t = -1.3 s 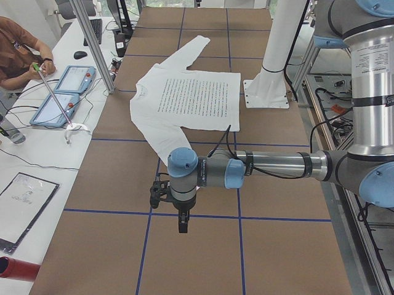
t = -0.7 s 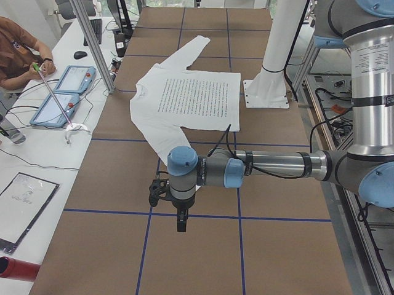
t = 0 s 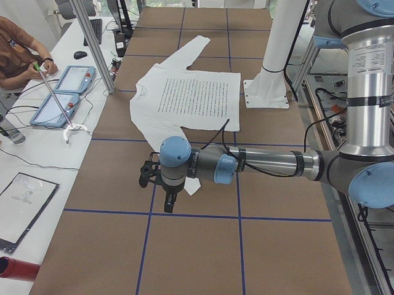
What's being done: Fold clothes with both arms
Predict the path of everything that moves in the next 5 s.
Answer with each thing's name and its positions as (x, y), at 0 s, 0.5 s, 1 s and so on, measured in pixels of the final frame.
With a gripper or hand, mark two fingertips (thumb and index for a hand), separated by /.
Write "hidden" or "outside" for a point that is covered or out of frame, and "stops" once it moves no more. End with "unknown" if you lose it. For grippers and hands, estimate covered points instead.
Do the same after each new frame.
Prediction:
hand on the right: (43, 67)/(47, 74) (41, 66)/(46, 73) (39, 64)/(44, 71) (37, 63)/(43, 69) stops
robot's right gripper: (195, 7)/(195, 3) (194, 16)/(194, 12) (196, 30)/(195, 25) (197, 37)/(197, 32) (200, 40)/(199, 35) (200, 40)/(200, 37) (199, 36)/(199, 36) (196, 32)/(196, 32) (180, 30)/(180, 30) (164, 32)/(164, 32) (163, 58)/(163, 58)

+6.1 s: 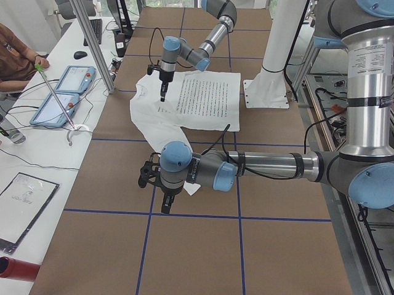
robot's left gripper: (167, 208)/(174, 186) (166, 209)/(172, 188) (165, 210)/(170, 188) (171, 205)/(172, 184) (189, 190)/(186, 171) (203, 182)/(201, 167) (202, 192)/(202, 176) (195, 193)/(196, 178) (191, 195)/(191, 180) (191, 197)/(191, 183) (191, 197)/(191, 185)
robot's right gripper: (162, 101)/(163, 101) (157, 105)/(158, 103) (156, 102)/(158, 96) (163, 83)/(165, 76) (172, 56)/(173, 49) (180, 40)/(180, 32) (183, 34)/(183, 28) stops

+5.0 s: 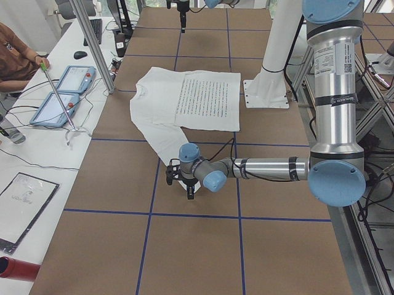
white long-sleeve printed shirt: (181, 109) (181, 109) (181, 109) (181, 109) (181, 109) (181, 108) (182, 106) (182, 104) (183, 102) (183, 99) (184, 97)
robot's left gripper: (191, 197)/(191, 185) (191, 196)/(191, 186) (191, 196)/(191, 187) (191, 197)/(191, 188) (191, 193)/(191, 190) (190, 187)/(190, 187) (181, 170)/(181, 169) (163, 119)/(163, 119) (168, 65)/(168, 65) (171, 47)/(171, 47) (164, 50)/(164, 50)
robot's right gripper: (184, 33)/(183, 27) (184, 33)/(183, 26) (184, 33)/(183, 26) (184, 33)/(183, 26) (184, 32)/(183, 26) (183, 32)/(183, 26) (184, 30)/(183, 23) (189, 24)/(189, 17) (194, 19)/(194, 12) stops

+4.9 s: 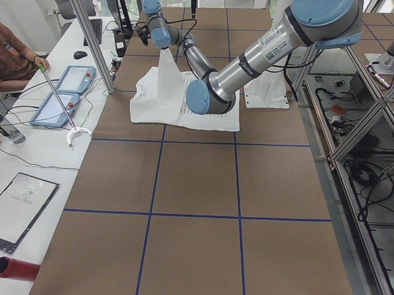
robot's left gripper: (164, 49)/(164, 49) (173, 55)/(173, 55) (183, 58)/(183, 58) (185, 58)/(184, 56) (186, 62)/(181, 51) (193, 77)/(189, 64) (202, 93)/(202, 80) (207, 106)/(207, 93) (209, 113)/(210, 100) stops
robot's right gripper: (194, 18)/(194, 12) (194, 19)/(194, 13) (194, 20)/(194, 14) (193, 20)/(193, 14) (192, 21)/(192, 14) (195, 23)/(195, 17) (208, 35)/(208, 28) (223, 53)/(224, 46) (235, 69)/(236, 61) (237, 74)/(238, 66) (237, 76)/(238, 69)

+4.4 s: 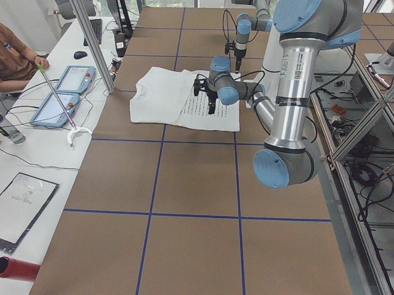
hand on the left: (37, 64)/(41, 68) (37, 64)/(41, 68) (37, 64)/(41, 68) (37, 64)/(41, 68) (37, 64)/(40, 69) (35, 65)/(38, 70) (33, 70)/(35, 74) (29, 77)/(32, 80) (26, 79)/(30, 82) stops
robot's left gripper: (210, 114)/(210, 100) (210, 113)/(210, 100) (210, 113)/(210, 100) (210, 113)/(210, 99) (210, 113)/(210, 100) (210, 113)/(210, 100) (221, 117)/(219, 104) (234, 126)/(230, 115) (236, 130)/(233, 121) (237, 130)/(235, 123) (238, 131)/(235, 125)
robot's right gripper: (237, 74)/(238, 66) (237, 76)/(238, 68) (237, 76)/(238, 70) (237, 77)/(238, 72) (238, 77)/(238, 74) (237, 75)/(237, 75) (236, 72)/(236, 72) (234, 71)/(234, 71) stops

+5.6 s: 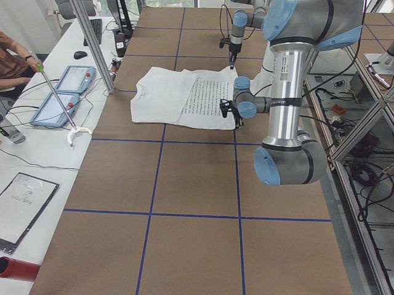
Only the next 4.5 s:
white long-sleeve printed shirt: (187, 98) (188, 96) (190, 94) (191, 92) (191, 92) (192, 92) (190, 91) (184, 91) (180, 91) (178, 90)
hand on the left: (29, 78)/(32, 81) (28, 81)/(31, 83) (27, 83)/(30, 86) (26, 85)/(29, 88) outside outside outside outside outside outside
hand on the right: (34, 66)/(39, 72) (35, 65)/(39, 71) (35, 64)/(39, 69) (36, 63)/(40, 68) (37, 62)/(40, 67) stops
robot's left gripper: (237, 128)/(237, 126) (240, 120)/(240, 120) (241, 108)/(241, 107) (245, 102)/(245, 102) (256, 96)/(256, 96) (248, 92)/(248, 91) (220, 90)/(220, 90) (193, 90)/(192, 89) (168, 99)/(168, 99) (156, 110)/(156, 110)
robot's right gripper: (232, 69)/(232, 69) (227, 65)/(227, 65) (228, 57)/(228, 57) (239, 51)/(239, 51) (247, 45)/(247, 45) (234, 46)/(234, 46) (210, 41)/(210, 41) (189, 38)/(189, 38) (172, 44)/(172, 44) (163, 52)/(163, 52)

